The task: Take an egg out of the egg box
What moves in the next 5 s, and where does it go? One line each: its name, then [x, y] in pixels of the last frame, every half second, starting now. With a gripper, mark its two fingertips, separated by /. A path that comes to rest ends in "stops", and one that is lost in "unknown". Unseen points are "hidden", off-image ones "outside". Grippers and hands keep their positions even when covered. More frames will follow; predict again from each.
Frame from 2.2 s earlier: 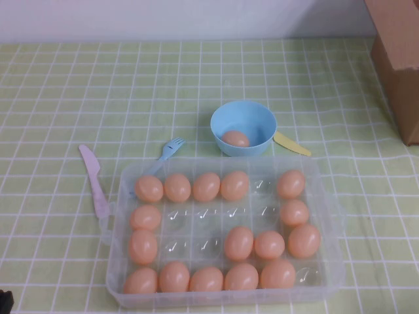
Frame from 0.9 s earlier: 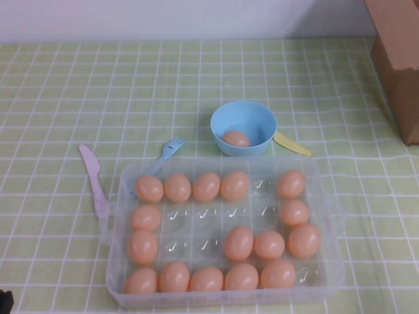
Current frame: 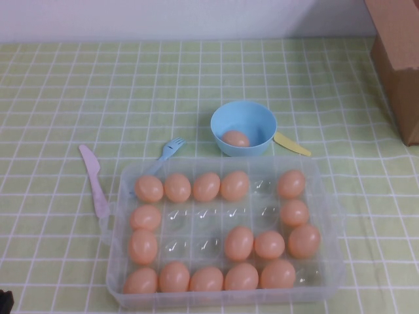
brown egg: [239, 243] [239, 243] [239, 243] [239, 243] [239, 244] [238, 245] [237, 245] [237, 246] [236, 246] [238, 240] [239, 233]
right gripper: outside outside [337, 246]/[328, 227] [258, 237]/[252, 220] [236, 255]/[227, 236] [233, 258]/[226, 239] [229, 256]/[223, 237] [222, 255]/[216, 236] [216, 253]/[210, 235] [221, 250]/[218, 231] [225, 248]/[226, 227]

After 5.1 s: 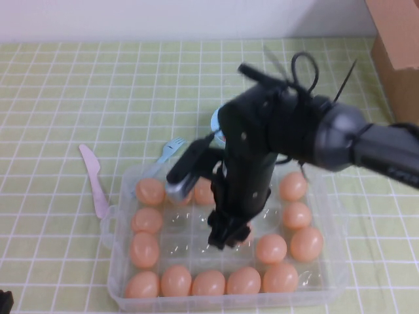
brown egg: [240, 232] hidden hidden hidden [258, 129] stops
right gripper: [226, 247]/[227, 226] [235, 168]/[240, 149] [254, 140]/[257, 112] [280, 146]/[277, 104] [306, 152]/[297, 95] [402, 237]/[381, 179] outside outside outside outside outside

